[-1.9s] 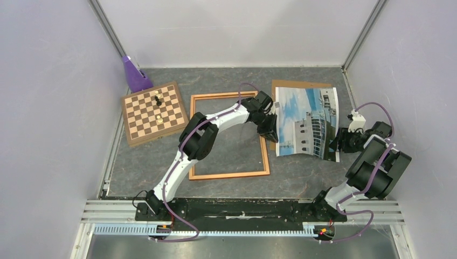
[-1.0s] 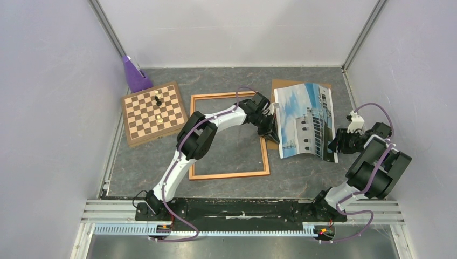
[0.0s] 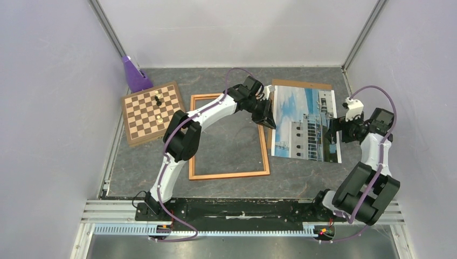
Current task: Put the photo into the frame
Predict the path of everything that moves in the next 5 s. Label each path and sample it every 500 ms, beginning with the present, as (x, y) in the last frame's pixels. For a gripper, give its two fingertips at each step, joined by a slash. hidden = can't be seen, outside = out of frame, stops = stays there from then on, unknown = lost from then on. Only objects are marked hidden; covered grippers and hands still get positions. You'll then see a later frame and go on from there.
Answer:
robot's left gripper: (274, 128)/(275, 128) (268, 136)/(277, 136) (270, 138)/(277, 140) (272, 140)/(279, 141) (274, 141)/(280, 143) (276, 143)/(282, 145) (276, 144)/(282, 145) (276, 144)/(282, 146) (276, 144)/(282, 146) (274, 146)/(280, 148) (272, 148)/(278, 149)
robot's right gripper: (325, 135)/(344, 130) (327, 145)/(345, 144) (328, 146)/(343, 144) (326, 141)/(335, 139) (327, 142)/(332, 141) (324, 144)/(330, 144) (323, 143)/(328, 142) (329, 138)/(329, 138) (335, 134)/(339, 133) (316, 160)/(324, 146) (308, 167)/(312, 150)

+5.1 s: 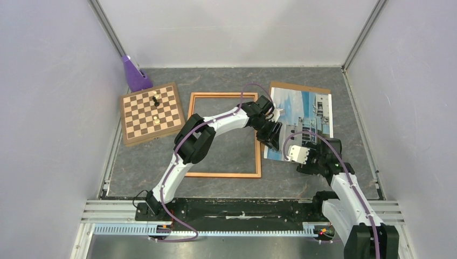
photo of a building: (300, 127) (300, 122) (301, 121) (301, 117) (300, 115) (301, 113) (303, 113) (304, 112) (304, 112) (304, 107) (309, 92)
brown backing board: (299, 120) (298, 117) (298, 117) (298, 116) (298, 116) (298, 116) (298, 116) (298, 116) (299, 116) (303, 119) (300, 111)
robot's left gripper: (272, 148)/(278, 150) (271, 146)/(277, 148) (271, 147)/(276, 148) (268, 142)/(274, 143) (260, 119)/(269, 124) (263, 122)/(268, 134) (274, 127)/(276, 142) (274, 129)/(276, 142) (275, 134)/(275, 135) (279, 119)/(279, 119) (279, 95)/(279, 95)
robot's right gripper: (309, 165)/(313, 149) (310, 160)/(313, 147) (312, 157)/(313, 155) (313, 144)/(313, 144) (312, 145)/(312, 144) (308, 137)/(309, 137) (307, 135)/(307, 134) (307, 134)/(307, 134) (307, 134)/(308, 133) (311, 120)/(332, 108) (317, 110)/(341, 102)

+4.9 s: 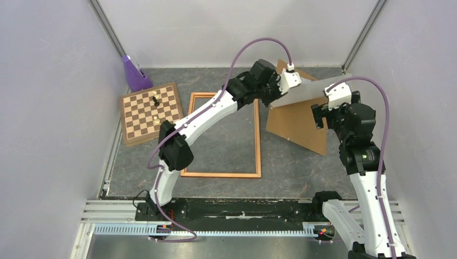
photo of a building: (310, 89) (298, 113) (296, 115) (296, 109) (303, 105) (299, 107) (296, 91) (264, 69) (255, 93) (250, 106) (247, 112)
brown backing board: (300, 109) (299, 122) (299, 120) stops
robot's left gripper: (279, 97)/(279, 97) (277, 125)/(277, 125) (285, 143)/(285, 143) (295, 132)/(295, 132) (302, 120)/(302, 120) (289, 120)/(289, 120) (277, 92)/(277, 92) (243, 71)/(243, 71) (222, 92)/(222, 92) (216, 96)/(216, 96) (215, 100)/(215, 100)
robot's right gripper: (318, 110)/(343, 101) (309, 128)/(331, 119) (314, 129)/(336, 121) (318, 128)/(341, 122) (324, 128)/(349, 123) (328, 127)/(353, 123) (334, 105)/(364, 102) (305, 105)/(328, 94) (285, 110)/(299, 91) (277, 123)/(283, 101) (274, 122)/(275, 112)

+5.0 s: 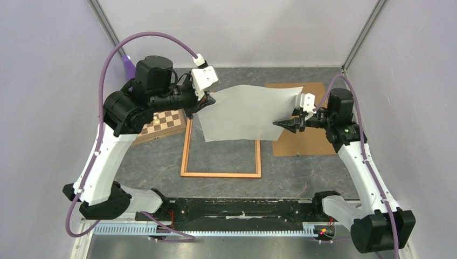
photo of a building: (247, 113) (240, 117) (228, 122) (227, 121) (229, 127) (227, 128) (224, 128) (224, 127) (223, 129) stops
robot's left gripper: (215, 101)/(215, 101) (207, 101)/(207, 101) (184, 86)/(200, 103) (172, 71)/(191, 86) (180, 78)/(198, 92) (185, 82)/(202, 96) (188, 83)/(205, 98) (190, 84)/(206, 98) stops
robot's right gripper: (273, 122)/(274, 114) (267, 121)/(267, 121) (253, 124)/(253, 124) (249, 118)/(249, 118) (250, 122)/(250, 122) (249, 126)/(249, 125) (246, 122)/(246, 122) stops

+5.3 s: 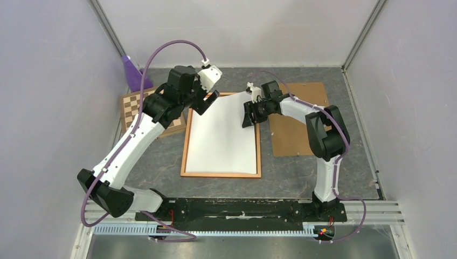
robot's left gripper: (191, 86)/(207, 101) (191, 87)/(207, 102) (191, 89)/(207, 103) (193, 92)/(207, 107) (196, 99)/(211, 113) (229, 112)/(242, 123) (271, 117)/(286, 119) (268, 124)/(284, 122) (269, 132)/(284, 131) (273, 135)/(287, 134) (274, 137)/(287, 136)
robot's right gripper: (243, 126)/(250, 123) (245, 126)/(254, 122) (247, 124)/(256, 119) (250, 116)/(263, 107) (281, 113)/(298, 107) (311, 129)/(330, 127) (319, 136)/(339, 135) (324, 139)/(344, 139) (325, 143)/(344, 146) (328, 141)/(346, 143) (326, 134)/(339, 134)

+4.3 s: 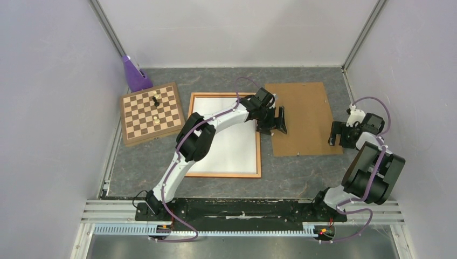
brown backing board: (302, 119) (302, 119) (301, 119) (298, 113) (294, 106) (287, 104) (280, 103) stops
robot's left gripper: (271, 134)/(286, 133) (273, 137)/(287, 136) (271, 139)/(285, 138) (269, 140)/(283, 139) (268, 140)/(282, 140) (265, 141)/(279, 141) (263, 139)/(276, 140) (260, 127)/(273, 128) (254, 120)/(268, 122) (252, 115)/(266, 118) (248, 110)/(263, 112)
robot's right gripper: (329, 141)/(348, 143) (326, 135)/(342, 136) (327, 136)/(337, 136) (327, 121)/(337, 120) (320, 109)/(330, 106) (309, 107)/(318, 102) (297, 108)/(305, 101) (287, 117)/(293, 111) (288, 115)/(294, 110) (288, 105)/(295, 101) (284, 95)/(292, 93)

